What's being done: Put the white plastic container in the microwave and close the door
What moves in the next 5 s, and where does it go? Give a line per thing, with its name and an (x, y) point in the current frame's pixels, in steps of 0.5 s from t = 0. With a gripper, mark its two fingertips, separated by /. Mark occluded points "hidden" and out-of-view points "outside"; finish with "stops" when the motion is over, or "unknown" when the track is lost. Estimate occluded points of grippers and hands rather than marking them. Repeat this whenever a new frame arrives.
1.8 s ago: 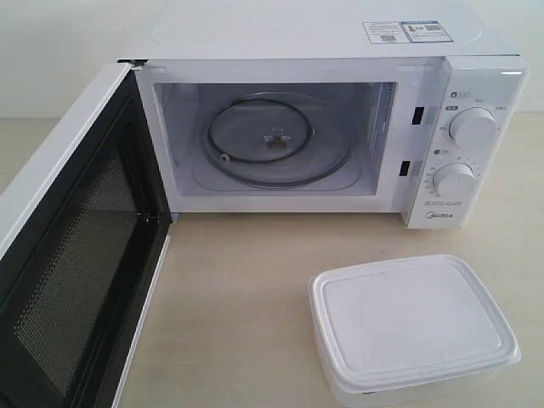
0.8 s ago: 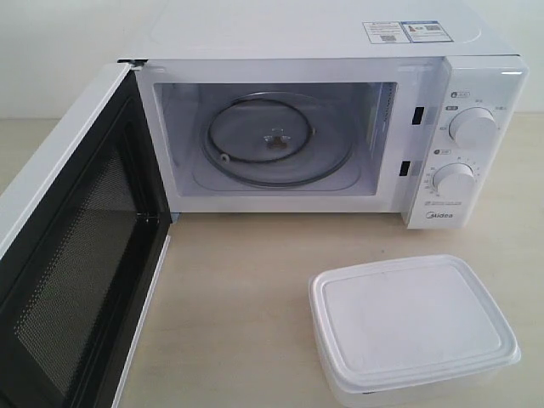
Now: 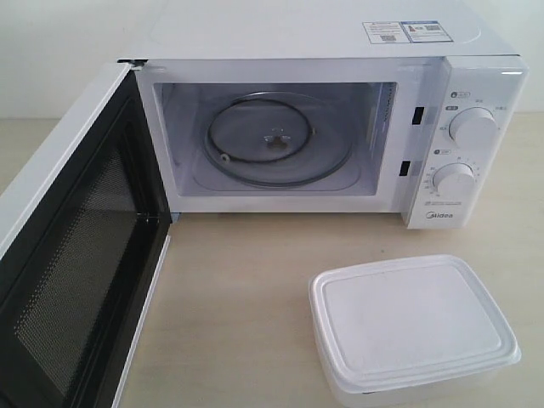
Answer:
robot's right gripper: outside (534, 143)/(534, 143) (511, 204)/(511, 204) (427, 265)/(427, 265) (408, 299)/(408, 299) (395, 318)/(395, 319) (399, 348)/(399, 348) (422, 396)/(422, 396) (425, 346)/(444, 384) (447, 353)/(469, 391) (450, 342)/(469, 382)

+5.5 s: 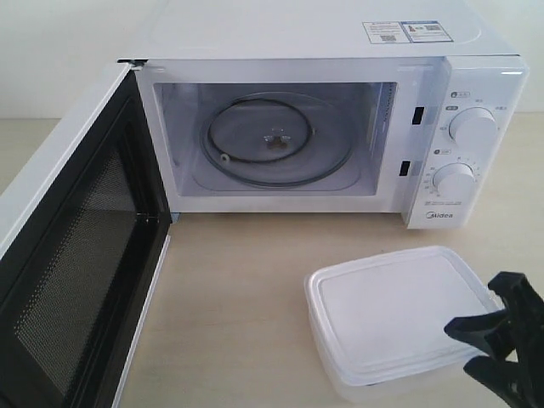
white plastic container: (405, 321) (396, 305) (396, 305) (396, 305) (396, 305) (396, 305) (396, 305) (396, 305) (390, 295) (379, 277) (368, 243)
robot's right gripper: (449, 322)/(468, 362) (434, 272)/(452, 310) (439, 338)/(459, 378) (448, 321)/(462, 364) (433, 311)/(447, 354) (427, 313)/(442, 356) (424, 306)/(438, 347) (413, 320)/(428, 361) (424, 320)/(430, 336) (423, 300)/(427, 308) (430, 269)/(432, 277)

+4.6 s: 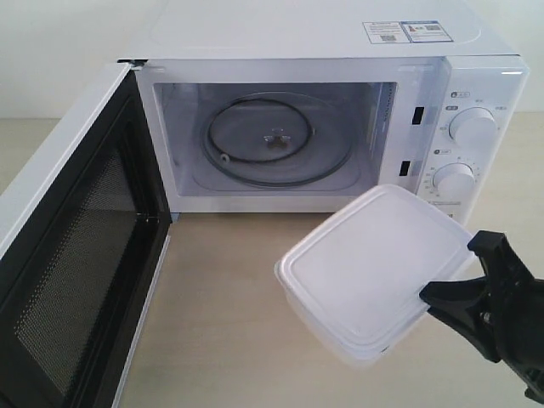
white plastic container: (377, 274) (365, 236) (354, 198) (343, 160) (295, 199) (288, 233) (277, 222) (263, 191) (262, 167) (265, 150) (272, 140)
robot's right gripper: (426, 291)/(429, 299) (429, 268)/(432, 276) (433, 224)/(434, 233) (408, 187)/(408, 197) (352, 222)/(354, 231) (356, 256)/(360, 265) (328, 247)/(331, 255) (290, 212)/(292, 220) (279, 188)/(280, 196) (289, 161)/(290, 169) (292, 141)/(293, 148)

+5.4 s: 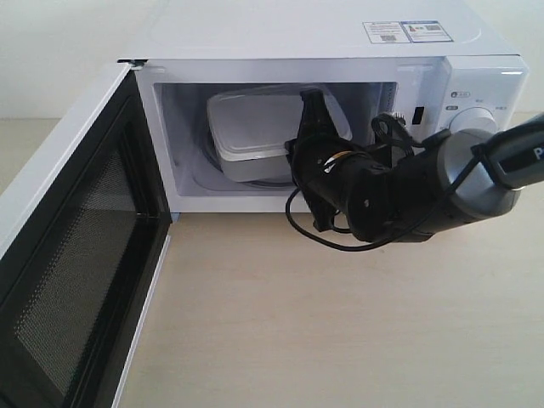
robot's right gripper: (292, 145)/(293, 153) (286, 123)/(291, 156) (271, 125)/(279, 157) (273, 133)/(287, 164) (262, 171)/(288, 194) (264, 222)/(298, 222) (278, 230)/(313, 220) (274, 267)/(274, 267) (260, 222)/(260, 222) (262, 174)/(263, 174) (234, 261)/(234, 261)

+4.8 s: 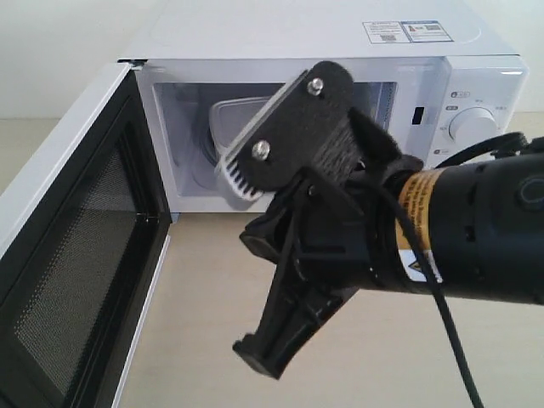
robot's right gripper: (247, 239)/(247, 238) (262, 216)/(262, 216) (226, 121)/(226, 121) (315, 135)/(316, 135) (345, 153)/(345, 153) (307, 177)/(307, 177) (281, 157)/(281, 157) (267, 163)/(267, 163) (269, 161)/(270, 161) (290, 213)/(290, 213) (324, 260)/(324, 260)

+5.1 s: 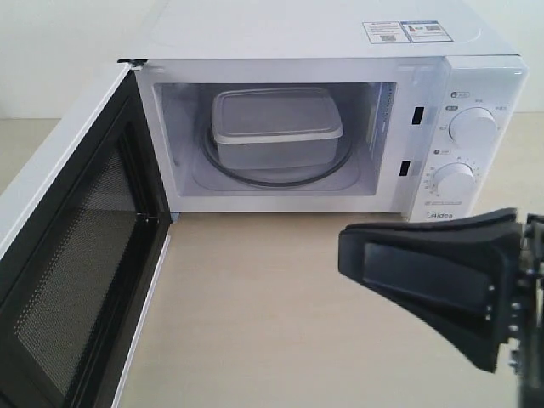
robot's right gripper: (341, 243)/(341, 243) (386, 218)/(386, 217) outside outside outside outside outside outside stops

